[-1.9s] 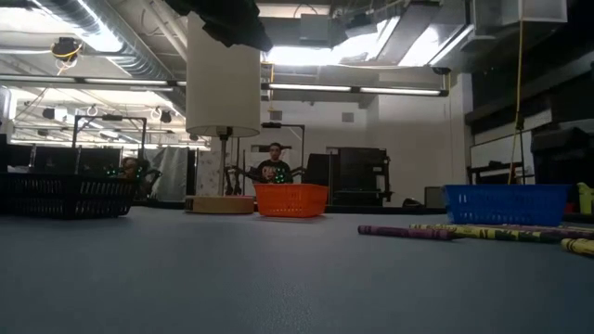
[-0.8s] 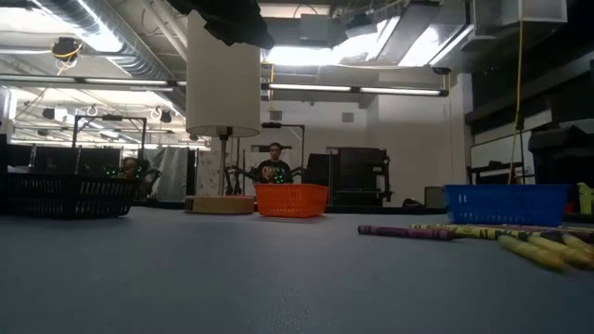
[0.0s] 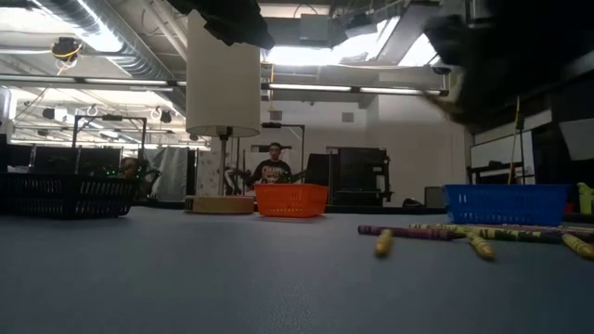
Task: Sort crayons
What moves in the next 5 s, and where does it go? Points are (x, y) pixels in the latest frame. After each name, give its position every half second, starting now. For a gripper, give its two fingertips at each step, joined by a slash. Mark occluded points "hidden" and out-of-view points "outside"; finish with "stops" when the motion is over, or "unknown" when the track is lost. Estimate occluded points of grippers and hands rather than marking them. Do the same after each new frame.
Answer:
yellow crayon: (383, 242) (331, 239) (300, 238) (294, 238) (296, 238) (296, 238) (297, 238) (294, 237) (285, 235) (284, 228) (290, 218)
yellow crayon: (444, 106) (333, 112) (321, 135) (311, 156) (301, 176) hidden hidden hidden hidden hidden hidden
robot's left gripper: (273, 47)/(262, 33) (273, 47)/(262, 32) (291, 24)/(282, 5) (300, 11)/outside (297, 53)/(302, 25) (294, 147)/(309, 131) (304, 225)/(322, 219) (295, 235)/(312, 233) (288, 239)/(301, 239) (290, 240)/(295, 240) (293, 239)/(293, 239)
robot's right gripper: (452, 110)/(447, 109) (341, 109)/(340, 107) (320, 125)/(319, 123) (314, 162)/(313, 159) (317, 167)/(315, 157) (330, 129)/(328, 119) (343, 89)/(345, 80) (351, 106)/(350, 97) (354, 112)/(353, 103) (356, 115)/(355, 106) (357, 117)/(356, 108)

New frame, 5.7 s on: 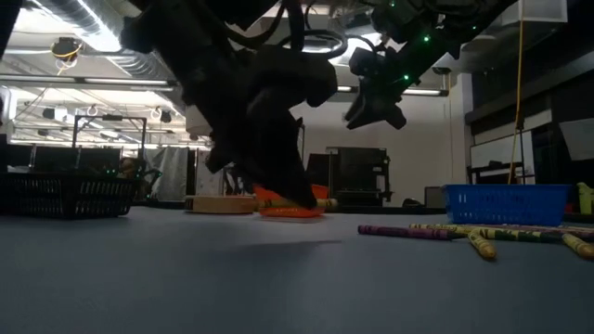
yellow crayon: (297, 203) (292, 185) (290, 180) hidden hidden hidden hidden hidden hidden hidden hidden
robot's left gripper: (306, 204)/(307, 204) (314, 162)/(314, 162) (293, 167)/(293, 167) (287, 167)/(290, 167) stops
robot's right gripper: (351, 121)/(350, 113) (370, 135)/(367, 127) (377, 147)/(374, 142) (381, 148)/(378, 148) (396, 137)/(392, 145) (492, 132)/(470, 143) outside/(565, 131) outside/(563, 158) outside/(580, 203) outside/(592, 242) outside/(591, 248)

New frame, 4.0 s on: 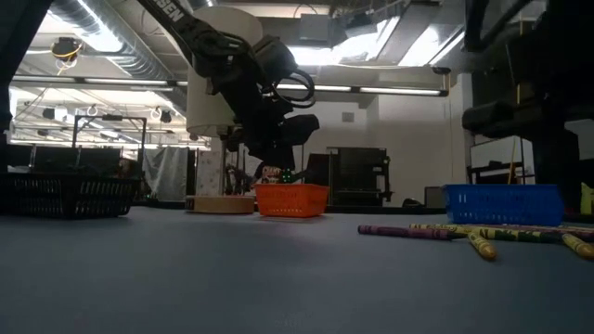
yellow crayon: (580, 246) (579, 246) (578, 246) (573, 245) (564, 243) (559, 243) stops
yellow crayon: hidden hidden hidden hidden (563, 223) (436, 162) (382, 152) (339, 150) (299, 148) hidden hidden
robot's left gripper: (287, 168)/(294, 167) (287, 168)/(294, 167) (287, 168)/(294, 167) (305, 166)/(312, 164) (319, 102)/(325, 98) (296, 59)/(298, 51) (251, 17)/(249, 1) (247, 9)/outside (253, 14)/outside (254, 14)/outside (275, 38)/(278, 28)
robot's right gripper: outside/(581, 206) outside/(592, 243) outside/(592, 248) outside outside/(589, 227) (448, 157)/(443, 156) (343, 148)/(341, 146) (304, 132)/(304, 131) (306, 146)/(305, 144) (309, 151)/(304, 142) (324, 134)/(320, 125)

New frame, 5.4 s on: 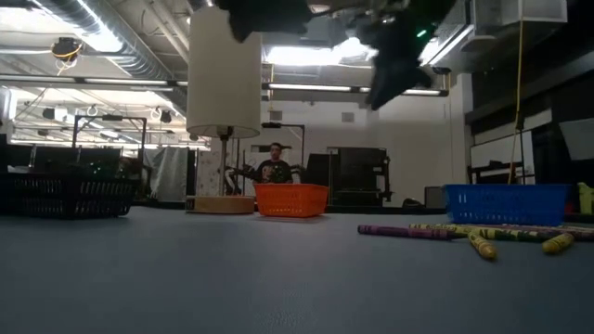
green crayon: (445, 228) (445, 228) (445, 228) (445, 228) (445, 228) (445, 228) (446, 228) (447, 228) (445, 228) (442, 228) (350, 180)
robot's left gripper: (308, 31)/(310, 18) outside (395, 62)/(395, 55) (423, 134)/(425, 135) (455, 185)/(459, 188) (429, 225)/(431, 230) (428, 230)/(428, 234) (424, 236)/(424, 238) (416, 245)/(416, 245) (416, 232)/(416, 232) (400, 166)/(400, 165)
robot's right gripper: (375, 101)/(372, 96) (476, 74)/(470, 77) (526, 47)/(519, 56) (562, 28)/(555, 42) (550, 29)/(544, 42) stops

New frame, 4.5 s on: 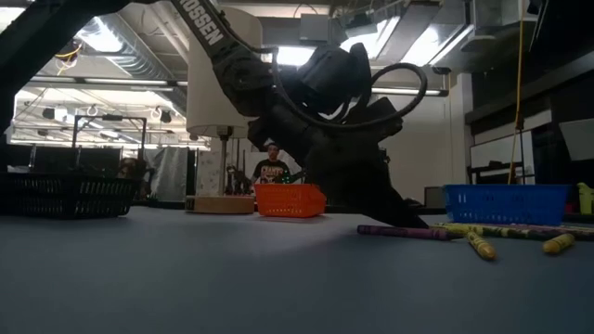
green crayon: (442, 228) (350, 180) (259, 131) (148, 131) (97, 147) hidden hidden hidden hidden hidden hidden
robot's left gripper: (416, 232)/(416, 232) (400, 166)/(400, 165) (266, 117)/(266, 116) (133, 111)/(132, 110) (91, 130)/(90, 130) (52, 145)/(48, 146) (53, 146)/(42, 149) (79, 163)/(72, 168) (79, 164)/(70, 167) (160, 141)/(157, 140) (194, 135)/(193, 133)
robot's right gripper: (551, 29)/(545, 42) (549, 28)/(543, 41) (547, 27)/(541, 40) (543, 35)/(537, 47) (543, 36)/(537, 47) (544, 36)/(537, 47) (544, 36)/(537, 47) (546, 49)/(541, 59) outside outside outside

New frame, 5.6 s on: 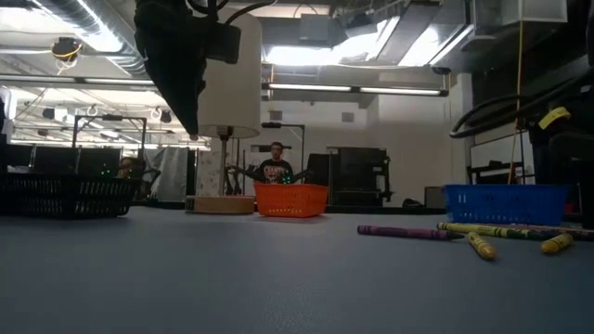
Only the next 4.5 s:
green crayon: (568, 231) (568, 231) (568, 231) (574, 228) (561, 197) (500, 138) (448, 97) (414, 70) (394, 52) (394, 46)
purple crayon: (411, 233) (411, 233) (411, 233) (411, 233) (409, 233) (402, 234) (393, 236) (384, 239) (379, 240) (379, 240)
yellow-green crayon: (479, 229) (479, 229) (479, 229) (477, 229) (442, 230) (408, 231) (395, 231) (387, 231) (382, 231) (382, 231)
green crayon: (520, 235) (520, 235) (520, 235) (516, 234) (488, 234) (455, 233) (443, 232) stops
robot's left gripper: (194, 135)/(193, 133) (195, 135)/(193, 133) (194, 135)/(192, 132) (200, 134)/(200, 130) (240, 102)/(239, 94) (301, 45)/(304, 28) (349, 30)/(350, 6) (365, 26)/(369, 5) (364, 28)/(370, 8) (369, 19)/outside
robot's right gripper: outside outside outside outside (573, 198)/(574, 198) (479, 131)/(479, 132) (427, 47)/(426, 49) (396, 55)/(396, 57) (382, 29)/(381, 31) (378, 20)/(378, 21)

